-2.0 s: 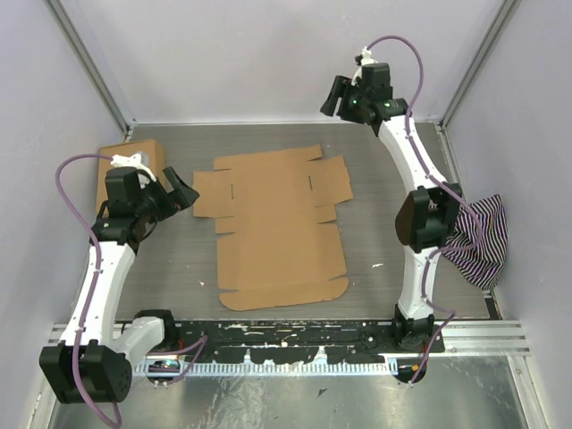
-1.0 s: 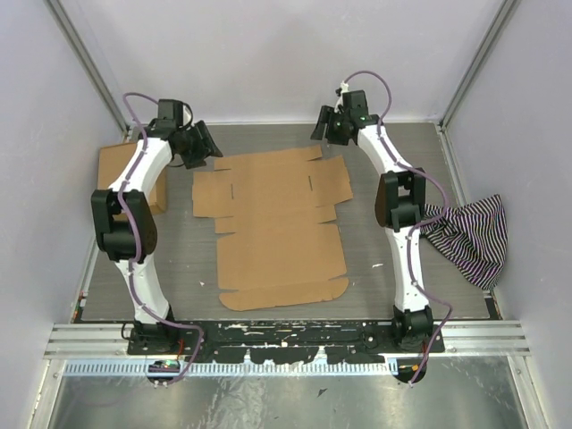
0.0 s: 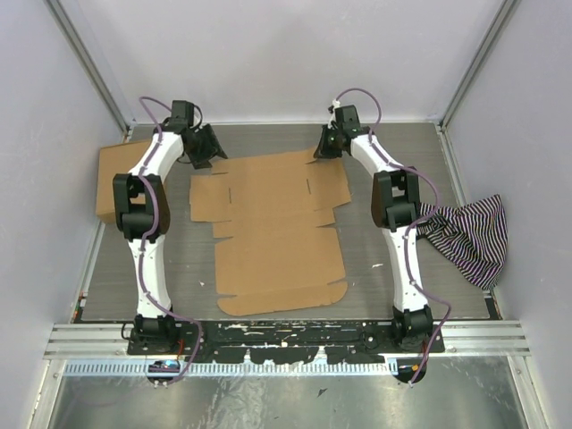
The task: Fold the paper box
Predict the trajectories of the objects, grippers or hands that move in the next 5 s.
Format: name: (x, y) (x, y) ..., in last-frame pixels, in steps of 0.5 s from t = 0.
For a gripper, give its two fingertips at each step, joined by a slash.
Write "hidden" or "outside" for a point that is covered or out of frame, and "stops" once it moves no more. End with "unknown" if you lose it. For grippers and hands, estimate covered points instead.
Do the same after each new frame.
brown cardboard box blank: (273, 231) (276, 236) (278, 239) (281, 240) (285, 240) (280, 244) stops
robot's left gripper: (211, 165)/(225, 157) (209, 169)/(222, 162) (210, 173)/(223, 166) (214, 174)/(225, 168) (229, 162)/(239, 157) (249, 171)/(257, 166) (223, 169)/(237, 161) (215, 178)/(228, 170) (222, 171)/(233, 164) (239, 170)/(250, 164) (246, 170)/(256, 165)
robot's right gripper: (314, 156)/(314, 156) (315, 158)/(315, 158) (314, 160)/(314, 160) (315, 159)/(315, 159) (318, 158)/(318, 158) (307, 162)/(308, 162) (313, 163)/(313, 163) (324, 166)/(324, 166) (324, 166)/(324, 166) (321, 165)/(321, 165) (314, 163)/(318, 164)

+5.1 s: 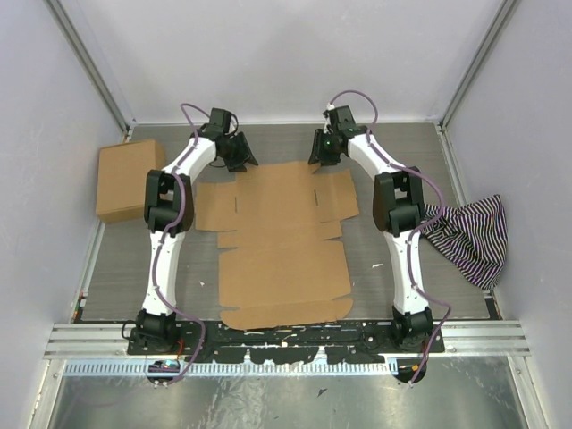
robot's left gripper: (247, 170)/(256, 164) (247, 170)/(256, 165) (244, 170)/(255, 164) (211, 163)/(227, 154) (211, 241)/(226, 230) (217, 246)/(231, 236) (222, 242)/(235, 232) (231, 236)/(244, 227) (250, 235)/(262, 228) stops
robot's right gripper: (308, 163)/(316, 164) (296, 161)/(305, 162) (292, 165)/(301, 167) (311, 141)/(334, 144) (337, 232)/(359, 237) (330, 226)/(350, 230) (327, 225)/(343, 227) (322, 227)/(336, 228) (317, 224)/(331, 225) (304, 223)/(319, 223) (291, 229)/(305, 229)

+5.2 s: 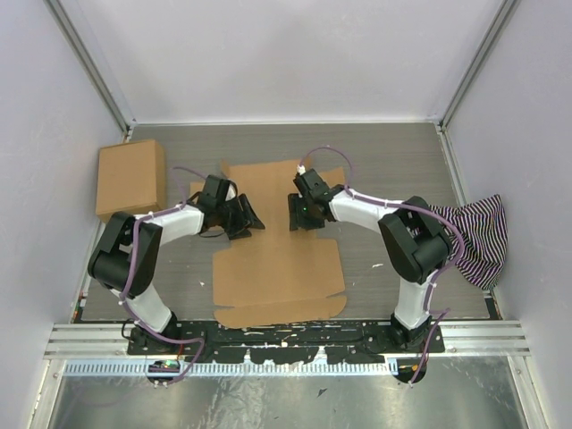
brown cardboard box blank: (273, 242) (273, 242) (279, 243) (281, 243) (282, 242) (281, 227) (278, 229) (274, 224) (273, 217) (278, 225) (271, 240)
robot's left gripper: (251, 234)/(263, 226) (222, 157)/(237, 149) (219, 171)/(233, 165) (222, 167)/(234, 162) (236, 167)/(236, 167) (229, 147)/(229, 147) (229, 167)/(229, 167) (219, 156)/(219, 156) (223, 155)/(223, 155) (216, 158)/(226, 159) (211, 172)/(221, 173)
robot's right gripper: (292, 229)/(306, 228) (330, 186)/(350, 188) (348, 189)/(368, 192) (347, 192)/(368, 194) (345, 195)/(366, 197) (334, 172)/(354, 174) (335, 151)/(356, 151) (333, 156)/(351, 156) (335, 164)/(341, 164) (334, 177)/(335, 177) (326, 188)/(326, 188)

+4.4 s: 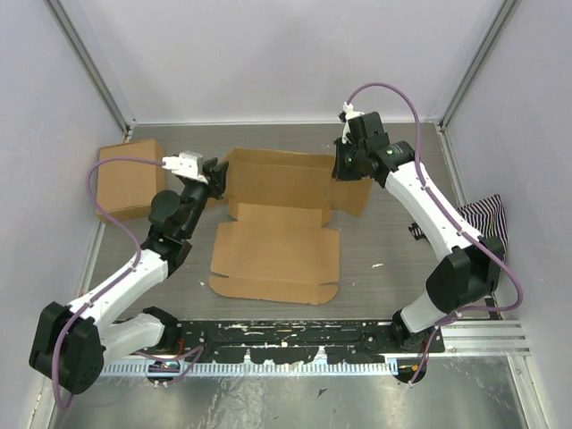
brown cardboard box blank: (279, 223) (272, 237) (269, 248) (269, 249) (270, 250) (269, 250) (267, 257) (263, 259) (257, 252) (250, 245) (250, 249)
robot's left gripper: (217, 158)/(226, 160) (209, 167)/(220, 168) (210, 181)/(219, 181) (211, 182)/(220, 182) (212, 183)/(221, 183) (215, 188)/(223, 188) (219, 189)/(219, 189) (205, 200)/(205, 200) (206, 188)/(206, 188) (209, 180)/(209, 180) (208, 187)/(208, 187)
robot's right gripper: (334, 175)/(335, 175) (326, 183)/(326, 183) (328, 195)/(329, 195) (324, 190)/(324, 190) (323, 194)/(323, 194) (321, 196)/(321, 196) (317, 194)/(318, 194) (321, 192)/(335, 189) (374, 185)/(381, 187) (342, 206)/(348, 206) (318, 220)/(324, 218)

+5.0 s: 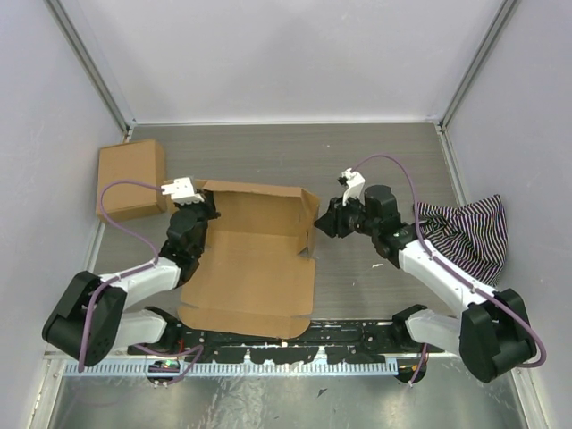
brown cardboard box blank: (250, 249) (250, 251) (252, 255) (254, 259) (255, 246) (257, 227) stops
robot's left gripper: (209, 188)/(209, 188) (208, 192)/(208, 192) (207, 195)/(207, 195) (208, 199)/(208, 199) (212, 175)/(212, 175) (221, 167)/(221, 167) (217, 166)/(217, 166) (219, 165)/(219, 165) (222, 170)/(222, 170) stops
robot's right gripper: (315, 223)/(321, 220) (302, 231)/(308, 226) (300, 226)/(306, 221) (307, 228)/(314, 223) (312, 221)/(320, 216) (317, 207)/(325, 203) (351, 199)/(360, 198) (327, 202)/(334, 199) (307, 204)/(314, 199) stops

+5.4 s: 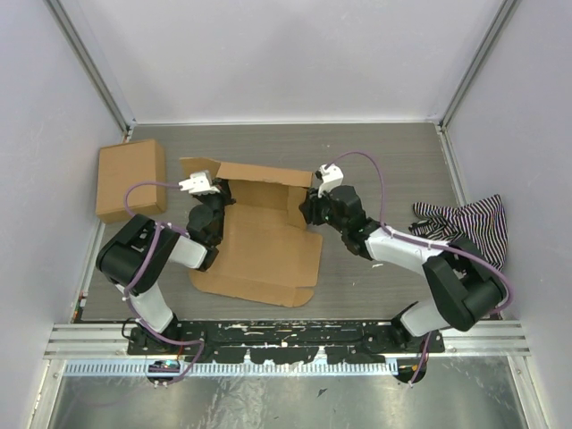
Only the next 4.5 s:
brown cardboard box blank: (257, 225) (265, 222) (277, 219) (302, 228) (303, 236) (304, 238) (304, 241) (302, 242) (300, 243) (293, 246)
robot's left gripper: (223, 173)/(223, 173) (223, 177)/(224, 177) (201, 165)/(220, 161) (186, 173)/(202, 166) (210, 171)/(221, 168) (241, 198)/(252, 199) (247, 205)/(258, 207) (250, 211)/(261, 214) (251, 209)/(263, 212) (250, 203)/(250, 203)
robot's right gripper: (300, 206)/(309, 203) (314, 198)/(314, 198) (334, 196)/(335, 196) (360, 202)/(361, 202) (352, 204)/(353, 204) (348, 202)/(349, 202) (347, 203)/(348, 203) (346, 203)/(347, 203) (344, 206)/(344, 206) (341, 208)/(341, 208)

